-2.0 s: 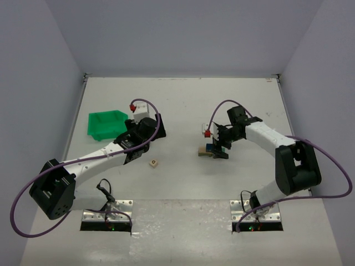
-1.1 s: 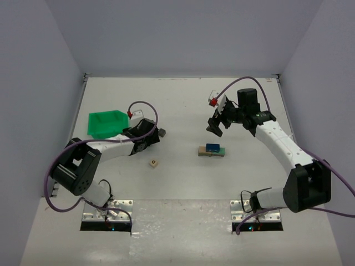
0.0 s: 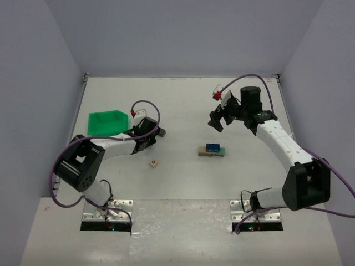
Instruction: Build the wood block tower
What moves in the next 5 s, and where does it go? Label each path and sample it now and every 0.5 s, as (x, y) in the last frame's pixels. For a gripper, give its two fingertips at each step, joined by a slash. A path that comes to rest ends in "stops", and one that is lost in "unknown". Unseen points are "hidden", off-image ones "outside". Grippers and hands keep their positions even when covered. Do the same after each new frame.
green arch block: hidden (159, 127) (165, 133) (165, 137) (164, 139) (163, 140) (165, 138) (174, 119) hidden (232, 129) (231, 129)
robot's left gripper: (147, 139)/(151, 138) (154, 129)/(158, 129) (162, 131)/(164, 134) (163, 135)/(164, 139) (160, 138)/(161, 142) (160, 139)/(161, 143) (159, 134)/(163, 145) (143, 127)/(154, 136) (134, 130)/(149, 133) stops
robot's right gripper: (208, 122)/(219, 108) (203, 115)/(214, 103) (190, 127)/(191, 116) (179, 141)/(177, 129) (170, 143)/(168, 132) (165, 142)/(164, 137) (165, 142)/(164, 137) (175, 118)/(176, 113) (211, 121)/(212, 116) (229, 126)/(230, 122) (225, 129)/(226, 125)

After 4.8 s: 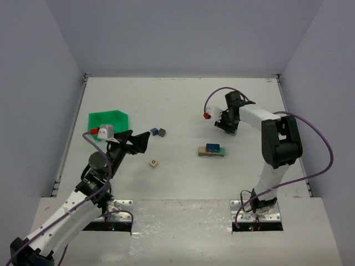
green arch block: (232, 130) (229, 129) (228, 125) (221, 131) (214, 142) (213, 144) stops
robot's right gripper: (227, 132)/(228, 128) (224, 127)/(226, 124) (224, 127)/(226, 123) (215, 133)/(216, 128) (210, 144)/(210, 140) stops

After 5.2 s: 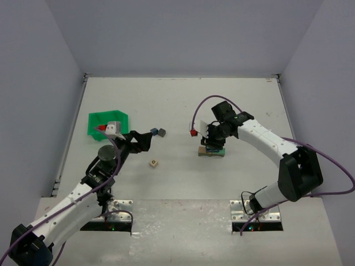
robot's right gripper: (209, 148)/(210, 140) (210, 153)/(211, 135) (218, 154)/(219, 136) (218, 156)/(217, 139) (218, 156)/(217, 140) (218, 155)/(216, 140) (217, 155)/(216, 141) (217, 153)/(216, 143) (217, 151)/(216, 144) stops

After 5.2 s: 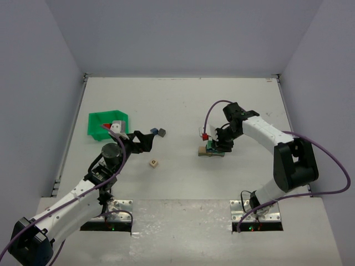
robot's left gripper: (136, 133)/(152, 134) (135, 132)/(152, 134) (137, 130)/(154, 131) (129, 140)/(147, 135) (128, 139)/(145, 133) (127, 139)/(145, 133) (127, 139)/(144, 133) (127, 139)/(144, 133) (128, 139)/(145, 133) (132, 144)/(149, 139) (129, 155)/(145, 147)
robot's right gripper: (217, 153)/(217, 146) (217, 158)/(216, 141) (213, 143)/(212, 123) (202, 113)/(215, 99) (231, 134)/(250, 137) (225, 142)/(242, 145) (223, 143)/(240, 146) (222, 143)/(239, 146) (222, 143)/(239, 146) (226, 135)/(243, 137) (191, 136)/(207, 126)

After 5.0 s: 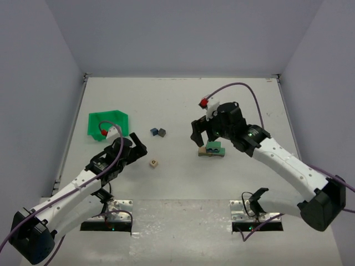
dark gray cube: (162, 132) (162, 132) (165, 129) (174, 121) (182, 112) (202, 120) (213, 135) (216, 140) stops
robot's left gripper: (129, 155)/(145, 147) (127, 158)/(144, 151) (127, 158)/(144, 151) (127, 158)/(144, 151) (127, 157)/(144, 150) (129, 147)/(147, 141) (133, 138)/(152, 134) stops
robot's right gripper: (191, 136)/(207, 126) (162, 137)/(175, 125) (160, 135)/(165, 131) (161, 137)/(164, 133) (168, 115)/(170, 110) (206, 125)/(207, 120) (216, 141)/(217, 136) (216, 144)/(216, 139) stops

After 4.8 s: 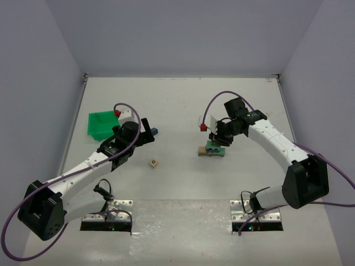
tan letter cube: (154, 163) (154, 163) (154, 163) (154, 163) (154, 163) (154, 163) (154, 163) (154, 163) hidden hidden (158, 146)
robot's left gripper: (133, 136)/(151, 132) (133, 136)/(151, 132) (133, 136)/(151, 132) (133, 136)/(152, 132) (134, 136)/(152, 133) (132, 139)/(150, 133) (132, 135)/(150, 129) (123, 142)/(140, 133) (119, 146)/(136, 136) (117, 149)/(134, 138) (121, 148)/(138, 138)
robot's right gripper: (215, 144)/(216, 140) (215, 145)/(216, 140) (215, 145)/(216, 140) (215, 147)/(216, 138) (215, 151)/(217, 133) (205, 132)/(211, 112) (187, 122)/(201, 107) (160, 163)/(171, 147) (150, 168)/(161, 153) (151, 163)/(154, 160) (154, 154)/(157, 151)

